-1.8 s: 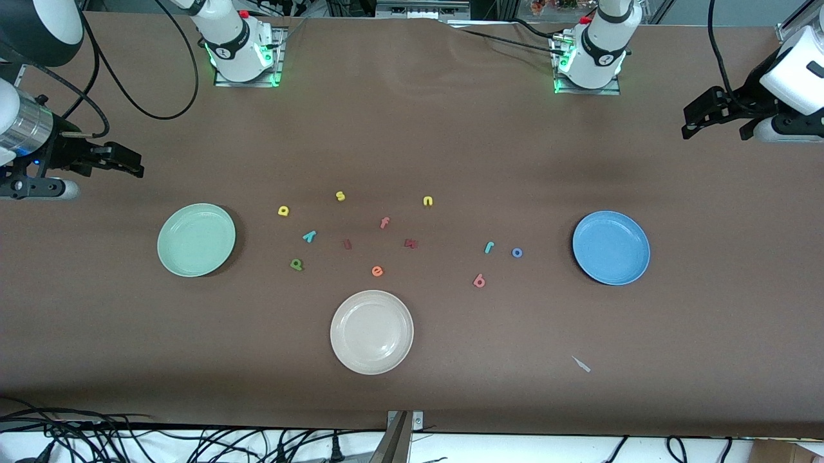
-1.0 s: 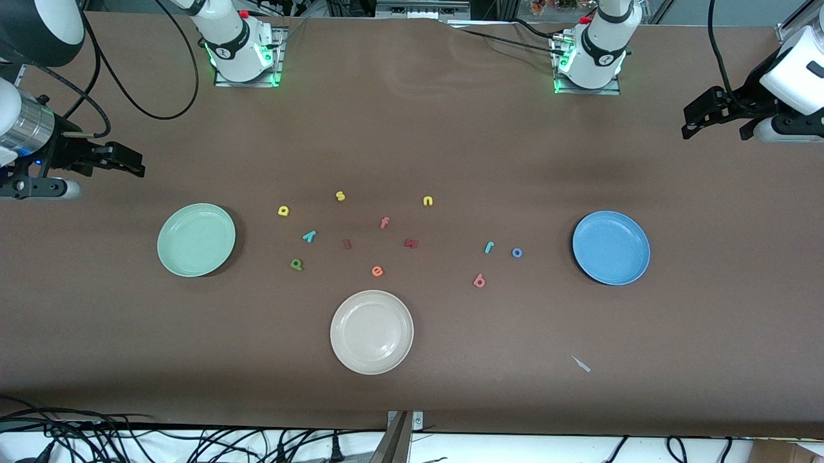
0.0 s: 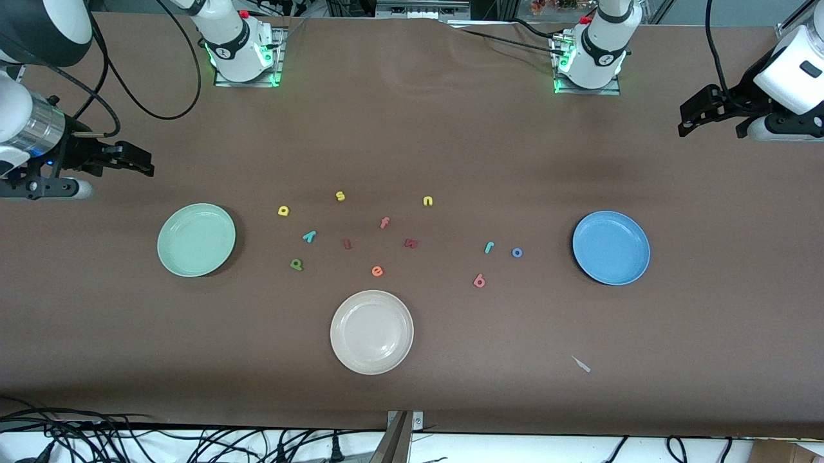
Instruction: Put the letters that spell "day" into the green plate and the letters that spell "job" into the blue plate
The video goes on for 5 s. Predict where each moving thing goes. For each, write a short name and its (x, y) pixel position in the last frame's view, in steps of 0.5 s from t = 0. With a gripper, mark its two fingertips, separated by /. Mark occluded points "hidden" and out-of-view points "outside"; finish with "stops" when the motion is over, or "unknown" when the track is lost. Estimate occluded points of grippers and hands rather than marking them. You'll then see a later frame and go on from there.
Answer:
robot's left gripper: (682, 131)/(736, 132) (668, 129)/(722, 132) (676, 131)/(729, 133) (674, 132)/(727, 134) (660, 141)/(712, 146) (599, 190)/(645, 199) (540, 224)/(578, 234) (533, 234)/(569, 242) (513, 250)/(546, 258) (505, 246)/(537, 253) (505, 243)/(530, 248)
robot's right gripper: (104, 172)/(150, 172) (122, 174)/(166, 173) (150, 182)/(193, 182) (179, 190)/(219, 193) (230, 196)/(266, 201) (252, 204)/(285, 210) (259, 207)/(291, 214) (263, 207)/(294, 213) (268, 209)/(294, 214) (273, 210)/(290, 214) (275, 212)/(289, 215)

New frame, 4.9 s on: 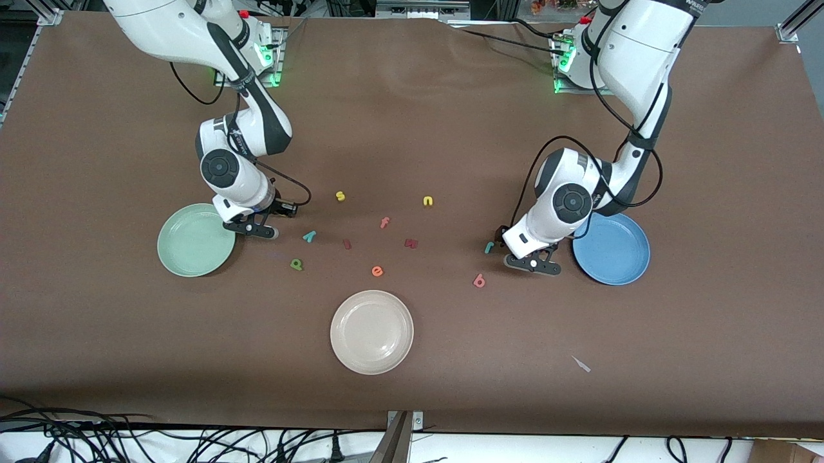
robot's left gripper: (503, 242)/(532, 249) (509, 248)/(530, 252) (510, 249)/(527, 253) (521, 257)/(531, 259) (593, 250)/(603, 252) (586, 238)/(610, 244) (517, 232)/(545, 239) (480, 239)/(507, 246) (476, 239)/(500, 246) (489, 246)/(494, 247) (506, 258)/(512, 259)
robot's right gripper: (275, 211)/(289, 214) (278, 213)/(287, 214) (278, 214)/(287, 216) (247, 220)/(257, 221) (202, 227)/(212, 227) (191, 232)/(224, 231) (229, 226)/(261, 235) (273, 223)/(299, 244) (289, 227)/(310, 250) (298, 227)/(319, 249) (302, 229)/(319, 246)

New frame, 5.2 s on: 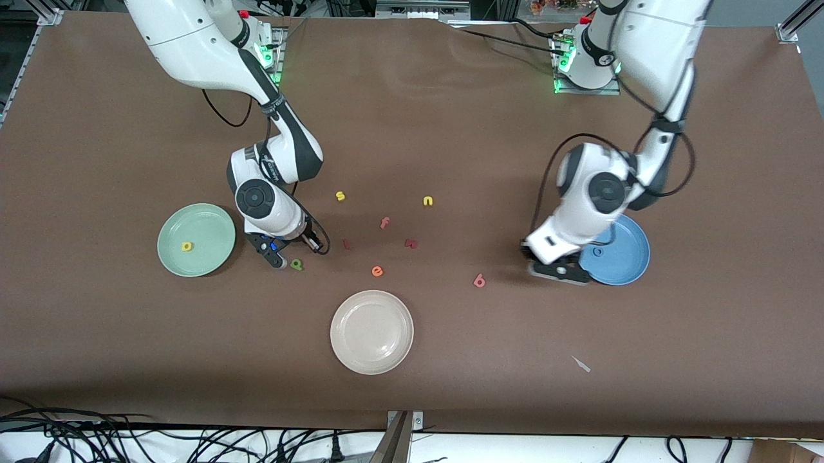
pink letter b: (479, 280) (479, 280) (479, 280) (479, 280) (479, 280) hidden hidden hidden hidden (612, 225) (608, 230)
robot's left gripper: (532, 262)/(537, 263) (613, 250)/(618, 251) (606, 241)/(628, 248) (543, 245)/(570, 254) (479, 253)/(505, 260) (467, 271)/(494, 279) (468, 274)/(491, 281) (476, 280)/(486, 283) (519, 283)/(530, 286) (609, 233)/(619, 236) (605, 220)/(622, 225)
robot's right gripper: (305, 232)/(317, 244) (309, 235)/(315, 240) (304, 235)/(308, 238) (252, 230)/(258, 232) (206, 226)/(212, 227) (200, 227)/(206, 228) (188, 227)/(217, 232) (215, 235)/(250, 239) (240, 241)/(273, 248) (259, 250)/(292, 259) (269, 260)/(301, 268)

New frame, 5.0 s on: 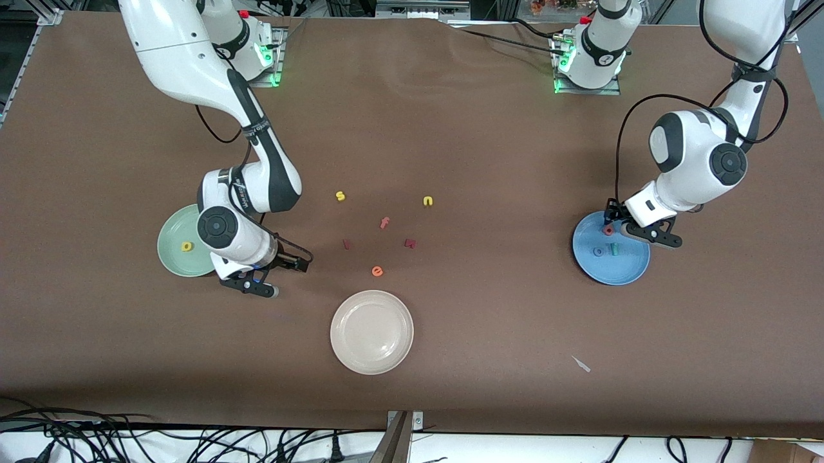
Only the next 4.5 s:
robot's left gripper: (606, 220)/(622, 225) (602, 214)/(635, 224) (651, 189)/(690, 202) (706, 131)/(757, 150) (712, 130)/(765, 148) (713, 134)/(766, 145) stops
robot's right gripper: (268, 259)/(300, 267) (277, 263)/(307, 271) (285, 264)/(307, 270) (290, 266)/(303, 270) (292, 266)/(303, 269) (292, 263)/(304, 265) (250, 253)/(263, 253) (214, 240)/(227, 238) (192, 236)/(216, 232) (187, 228)/(224, 225)

